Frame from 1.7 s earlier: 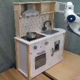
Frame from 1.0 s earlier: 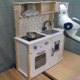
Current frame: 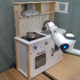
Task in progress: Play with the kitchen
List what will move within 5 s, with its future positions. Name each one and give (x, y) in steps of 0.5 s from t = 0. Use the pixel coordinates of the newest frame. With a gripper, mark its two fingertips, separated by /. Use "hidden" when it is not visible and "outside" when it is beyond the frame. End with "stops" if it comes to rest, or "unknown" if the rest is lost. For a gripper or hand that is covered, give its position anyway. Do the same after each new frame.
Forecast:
white robot gripper: (49, 25)/(52, 34) (48, 33)/(51, 40) (47, 38)/(51, 43) (46, 42)/(51, 44) (44, 46)/(51, 45) (44, 47)/(51, 46) (44, 48)/(51, 46) (43, 49)/(50, 47) (42, 49)/(48, 47) (39, 47)/(45, 45) (35, 47)/(41, 45)

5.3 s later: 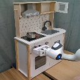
white robot gripper: (33, 48)/(39, 46) (32, 48)/(37, 47) (33, 48)/(37, 47) (34, 47)/(37, 47) (34, 47)/(37, 48) (34, 47)/(36, 48) (34, 47)/(36, 49) (34, 47)/(36, 49) (35, 46)/(36, 50) (35, 46)/(37, 51) (35, 45)/(37, 51)

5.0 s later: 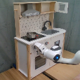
white robot gripper: (35, 45)/(37, 51) (36, 46)/(39, 52) (39, 47)/(42, 53) (42, 47)/(46, 53) (44, 44)/(47, 50) (44, 39)/(48, 45) (45, 33)/(48, 40) (46, 28)/(49, 36) (46, 25)/(49, 33) (44, 25)/(47, 33) (42, 24)/(45, 32)

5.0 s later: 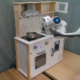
white robot gripper: (42, 24)/(45, 32) (40, 25)/(43, 32) (38, 26)/(41, 33) (37, 27)/(41, 33) (36, 27)/(40, 33) (35, 29)/(41, 34) (34, 30)/(40, 35) (33, 30)/(39, 35) (32, 30)/(38, 35) (32, 31)/(37, 36) (31, 33)/(37, 37)

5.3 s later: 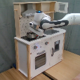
small steel pot: (31, 35) (31, 35) (31, 35) (34, 33) (37, 31) (41, 30) (44, 29) (47, 30) (50, 30) (50, 30) (49, 30)
white robot gripper: (31, 34)/(37, 38) (32, 34)/(37, 38) (33, 34)/(37, 37) (35, 32)/(38, 34) (38, 30)/(41, 31) (41, 28)/(44, 30) (44, 27)/(47, 30) (46, 28)/(49, 31) (48, 28)/(51, 31) (49, 28)/(52, 31) (48, 29)/(51, 31)

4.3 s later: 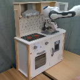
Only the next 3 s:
small steel pot: (51, 29) (50, 30) (50, 31) (51, 31) (51, 31) (50, 32) (49, 32)
white robot gripper: (49, 28)/(52, 30) (49, 29)/(51, 31) (49, 29)/(52, 31) (49, 30)/(53, 31) (50, 30)/(55, 31) (49, 31)/(54, 32) (48, 32)/(52, 33)

